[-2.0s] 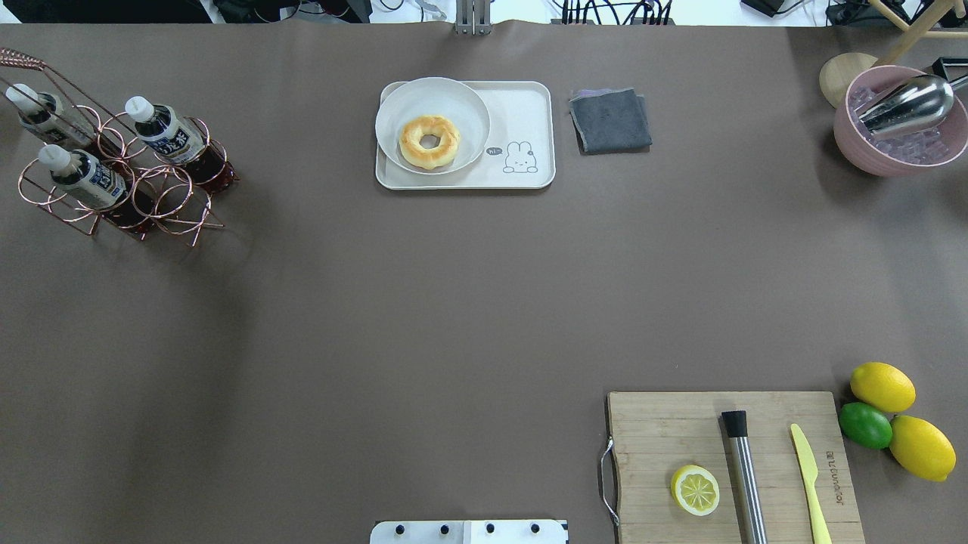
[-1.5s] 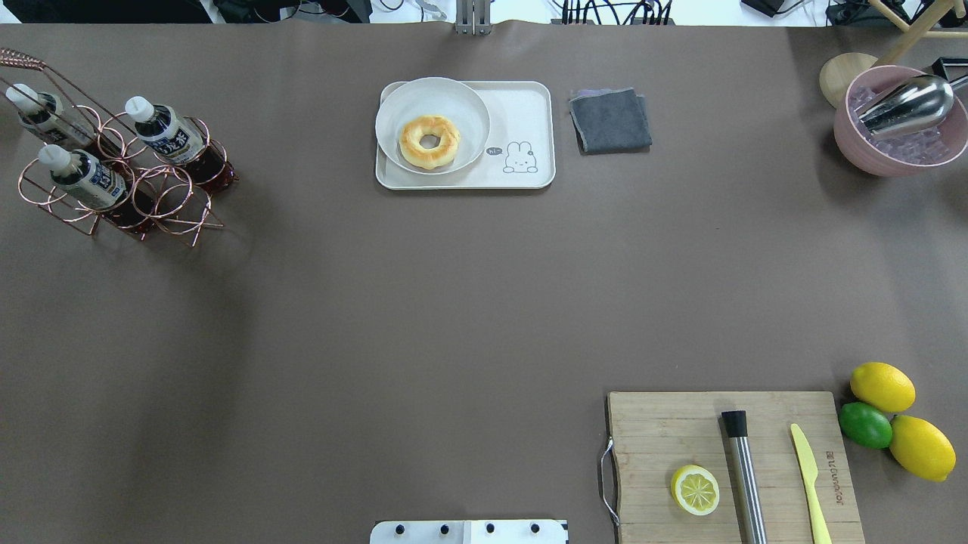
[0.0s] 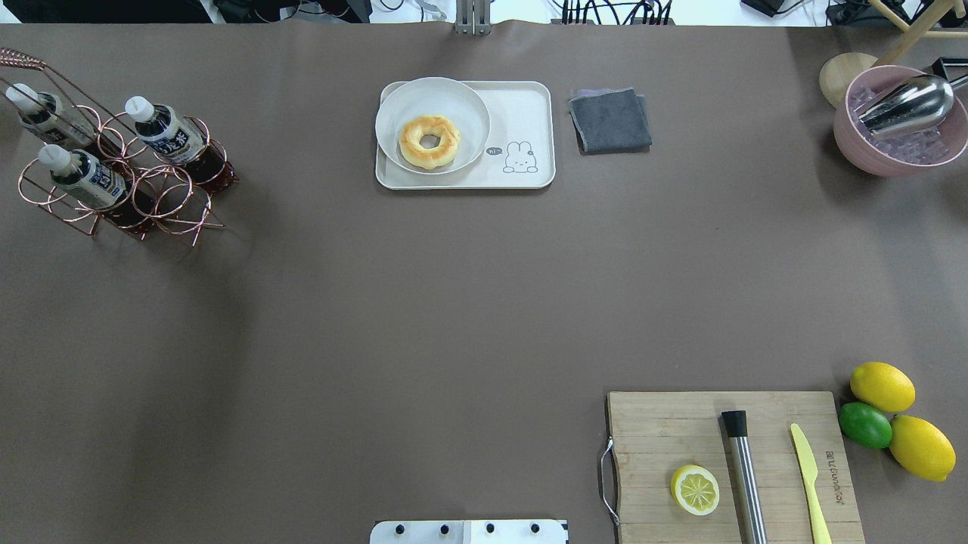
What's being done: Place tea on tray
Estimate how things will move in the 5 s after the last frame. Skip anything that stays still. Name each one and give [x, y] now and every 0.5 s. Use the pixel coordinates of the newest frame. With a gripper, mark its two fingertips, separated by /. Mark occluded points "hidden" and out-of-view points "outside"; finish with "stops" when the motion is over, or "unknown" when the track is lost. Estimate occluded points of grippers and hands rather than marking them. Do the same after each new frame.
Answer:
robot's left gripper: outside outside outside outside outside outside outside outside outside/[20, 203] [18, 170]/[78, 176] [25, 151]/[85, 164]

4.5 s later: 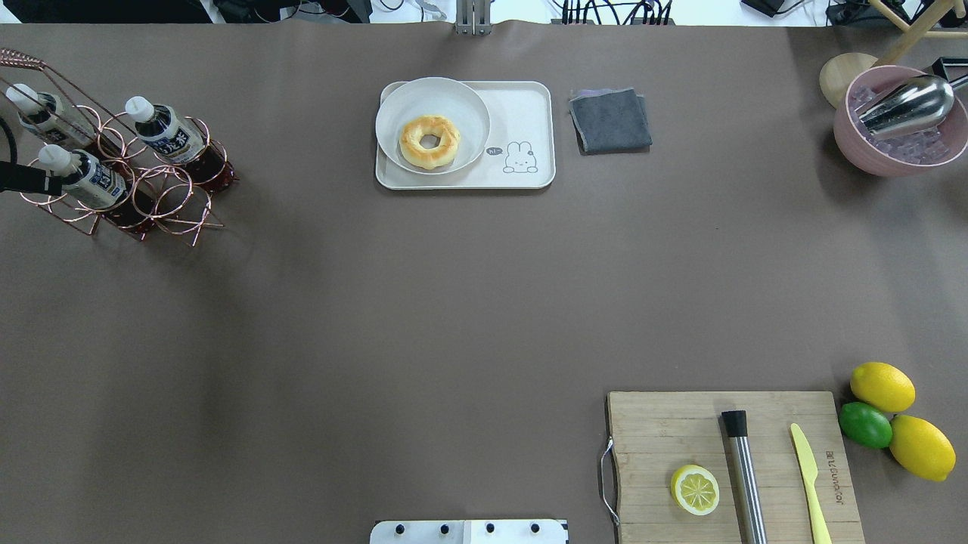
tea bottle with white cap: [103, 190] [103, 190] [102, 190] [102, 188] [98, 180] [59, 142] [26, 131] [62, 226] [248, 241] [357, 247] [389, 254]
robot's left gripper: [22, 168]/[82, 174] [24, 151]/[84, 165] [24, 146]/[80, 161] [48, 152]/[70, 157] [44, 141]/[66, 146] outside outside outside [182, 196]/[212, 197] [361, 211]/[390, 210] [434, 248]/[462, 247]

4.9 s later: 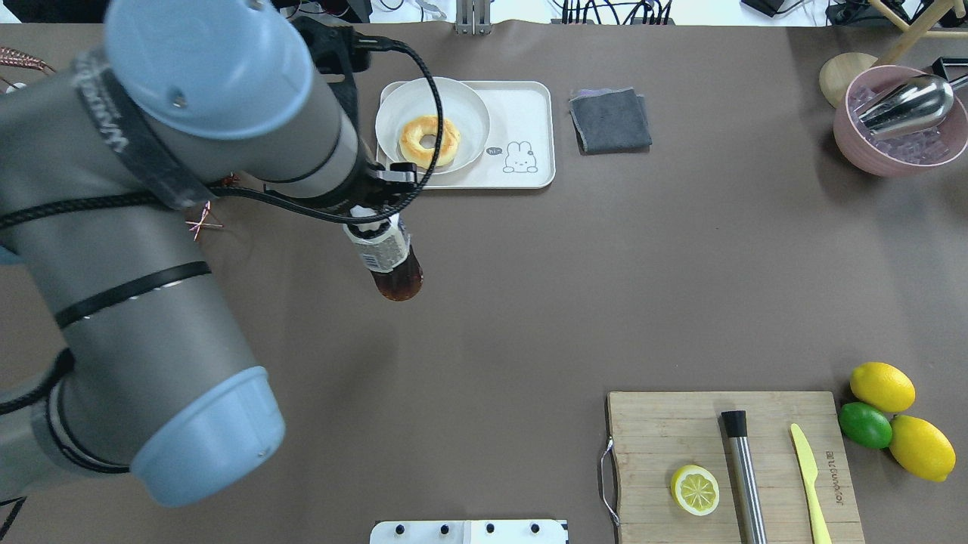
tea bottle with white cap: [386, 252] [415, 269] [443, 286] [455, 293] stops
robot's left gripper: [429, 245]/[457, 243] [446, 266]/[472, 265] [439, 267]/[465, 266] [398, 243]/[473, 246] [298, 220]/[372, 229] [216, 197]/[288, 206] [6, 171]/[84, 192] outside outside outside outside
robot's right gripper: outside outside outside outside outside outside [863, 108]/[919, 109] [715, 132]/[775, 138] [579, 170]/[650, 177] [479, 228]/[555, 237] [432, 248]/[507, 256]

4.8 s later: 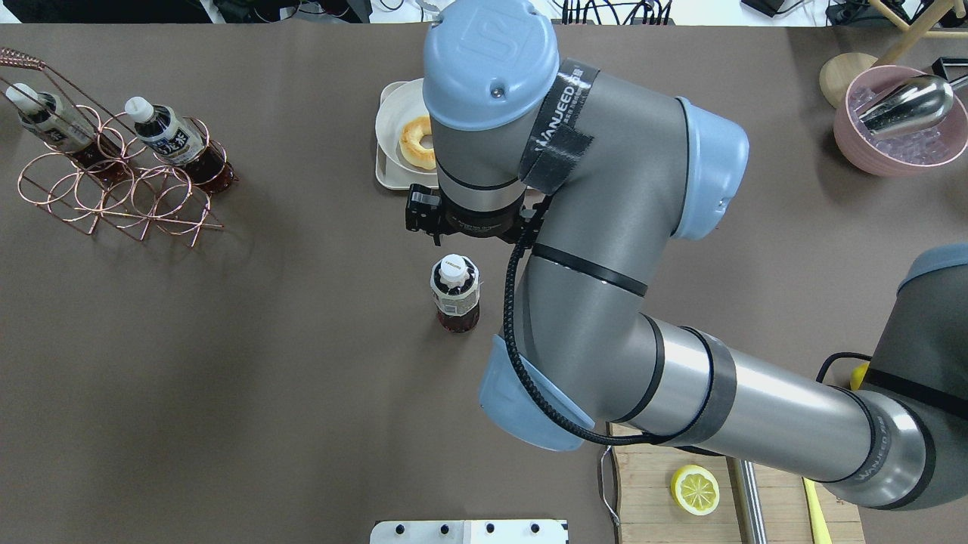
tea bottle with white cap: [455, 293] [455, 293] [455, 293] [455, 293] [456, 285] [467, 246] [504, 172] [530, 116] [532, 99] [533, 88] [526, 97]
robot's right gripper: [440, 242]/[515, 251] [421, 254]/[493, 262] [419, 267]/[487, 273] [433, 274]/[473, 277] [440, 266]/[465, 268] [472, 185]/[498, 188] [524, 57]/[550, 58] [535, 29]/[558, 30] [525, 48]/[546, 48] [515, 63]/[537, 62] [510, 68]/[533, 67]

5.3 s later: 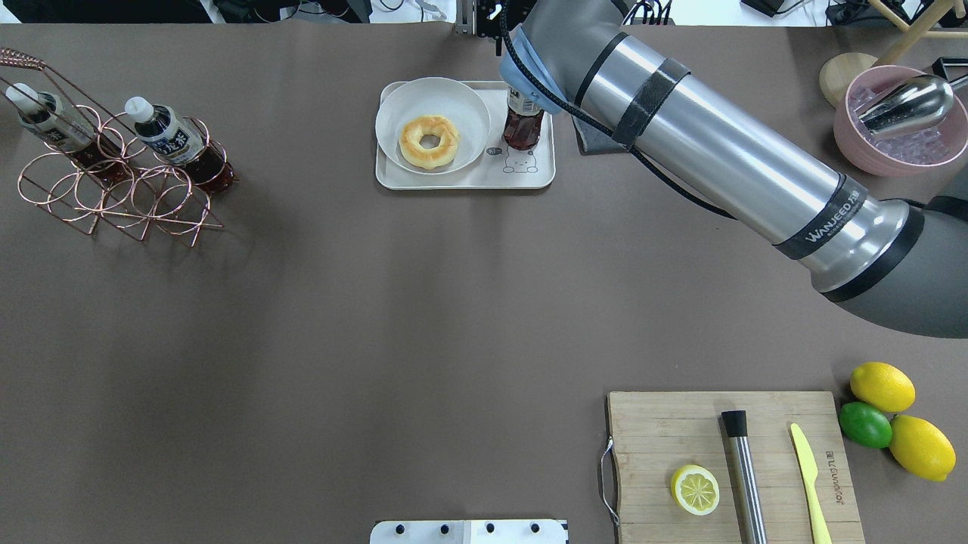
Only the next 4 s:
robot's right gripper: [496, 54]/[547, 53] [517, 35]/[589, 38] [709, 121]/[786, 112] [944, 141]/outside outside outside outside outside outside

